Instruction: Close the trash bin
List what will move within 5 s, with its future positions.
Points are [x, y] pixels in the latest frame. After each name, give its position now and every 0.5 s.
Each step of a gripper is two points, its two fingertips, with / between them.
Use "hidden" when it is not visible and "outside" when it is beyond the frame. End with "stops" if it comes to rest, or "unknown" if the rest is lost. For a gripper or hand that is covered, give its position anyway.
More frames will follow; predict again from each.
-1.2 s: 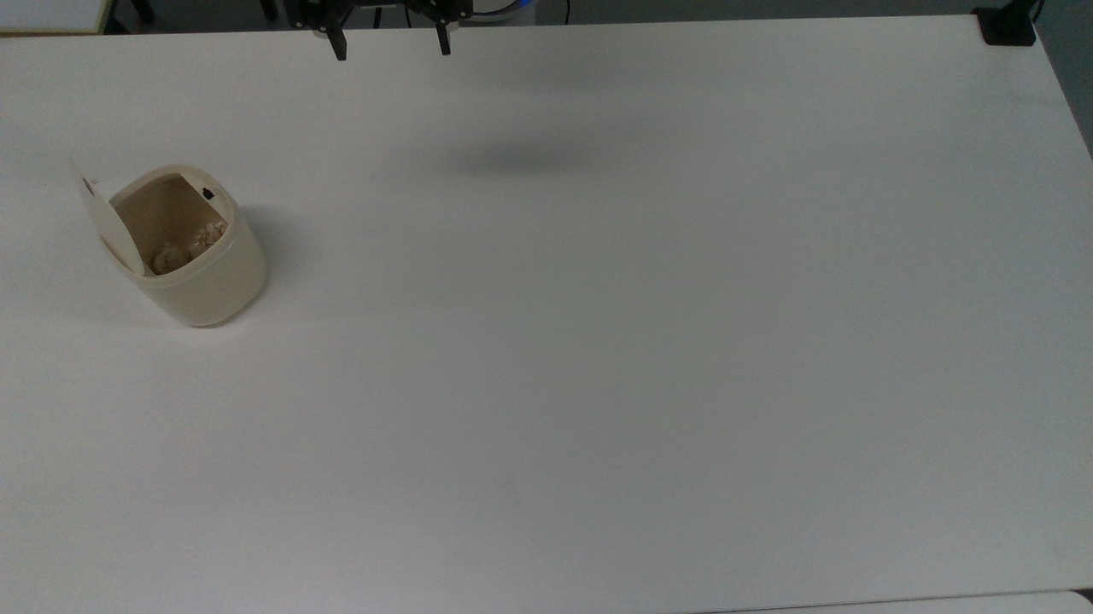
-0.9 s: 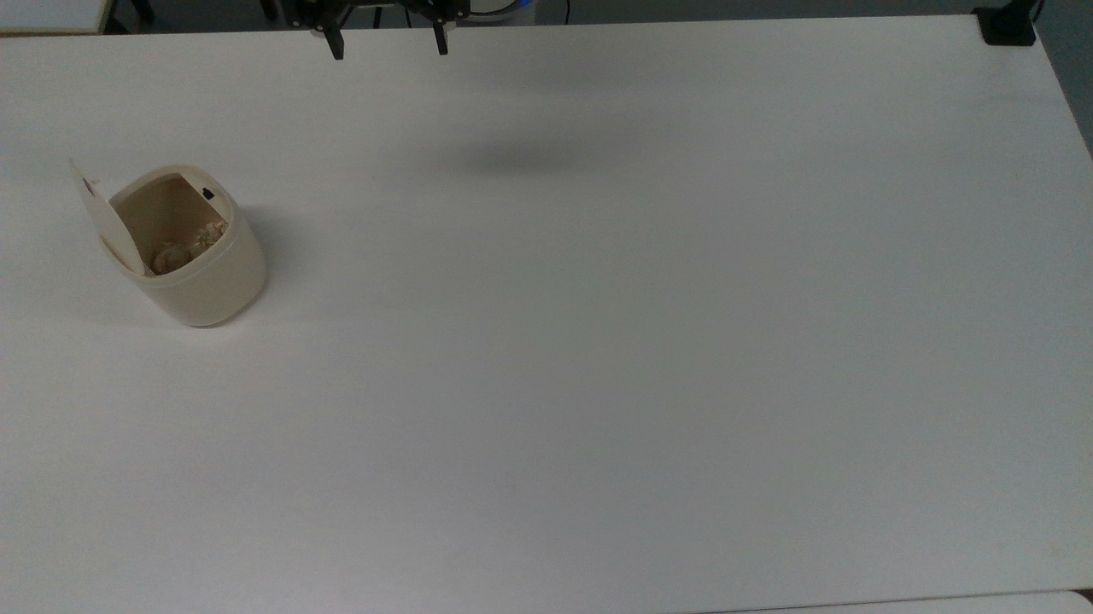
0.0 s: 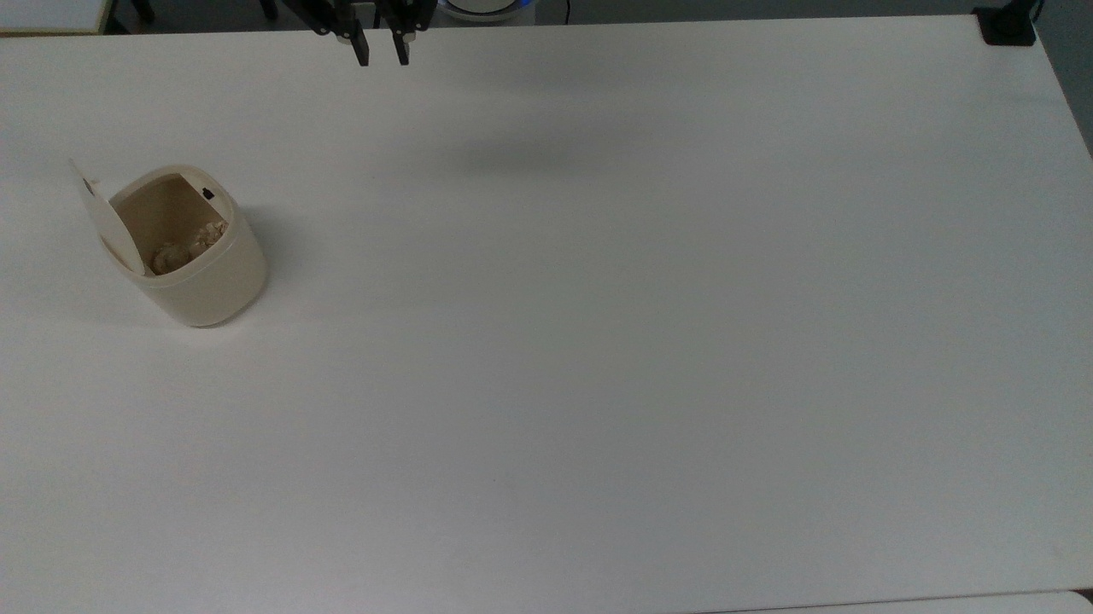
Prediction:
cream trash bin lid: [108, 220] [108, 220] [108, 220] [108, 220] [108, 220] [118, 218] [144, 217] [163, 222] stops
black robot gripper: [364, 65]/[405, 63] [309, 76]/[314, 76] [199, 130]/[202, 127] [94, 150]/[96, 147] [69, 197]/[73, 194] [98, 211]/[102, 207] [147, 206]/[151, 202] [181, 219]/[185, 215] stops

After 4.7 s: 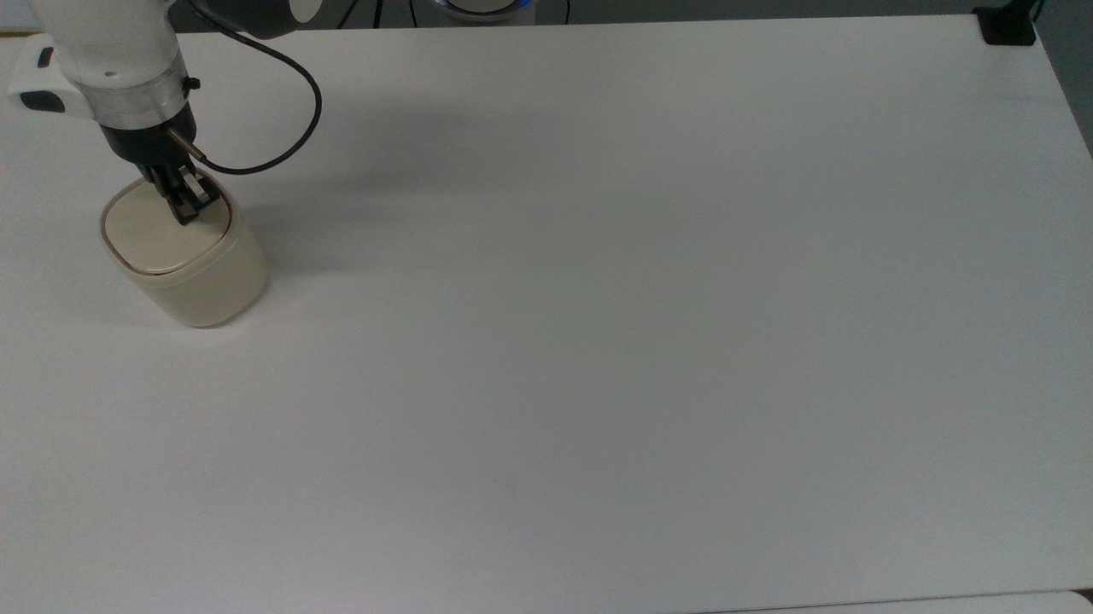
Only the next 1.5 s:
black robot gripper: [188, 222]/[191, 218] [189, 223]/[193, 220] [205, 169]/[220, 168] [266, 73]/[360, 89]

